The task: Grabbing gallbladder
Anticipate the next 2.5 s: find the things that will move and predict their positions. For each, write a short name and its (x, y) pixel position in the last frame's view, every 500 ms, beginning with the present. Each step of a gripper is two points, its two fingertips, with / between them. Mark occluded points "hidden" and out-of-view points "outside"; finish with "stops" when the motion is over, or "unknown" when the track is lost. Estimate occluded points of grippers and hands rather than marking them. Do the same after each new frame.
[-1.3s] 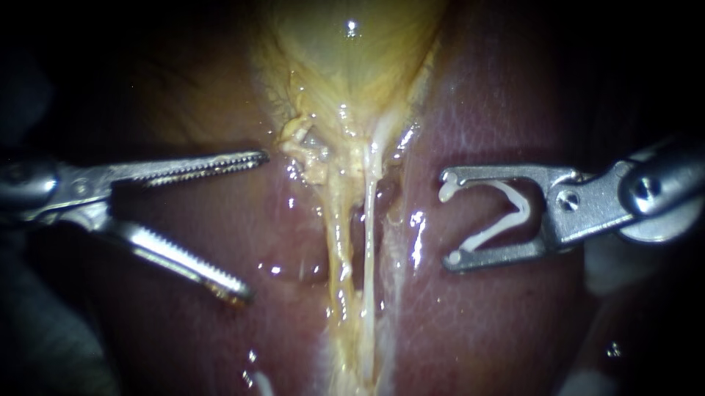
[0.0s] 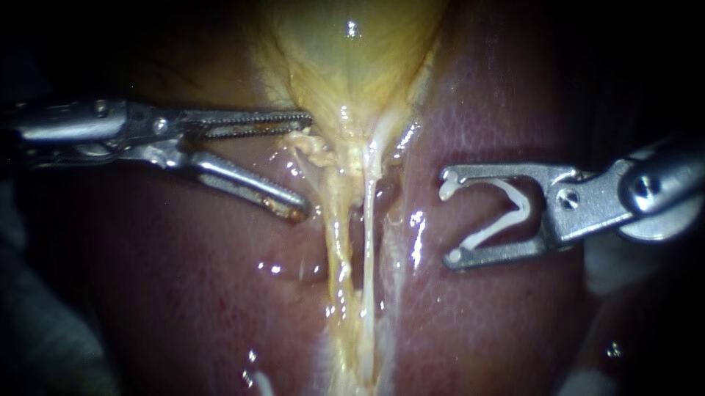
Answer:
yellow-green gallbladder: (350, 66) (351, 66) (351, 66) (350, 66) (345, 62) (338, 56)
left gripper: (312, 119)/(308, 213) (315, 127)/(313, 189) (319, 134)/(317, 164) (317, 140)/(314, 157) (293, 125)/(288, 142) (268, 103)/(263, 121)

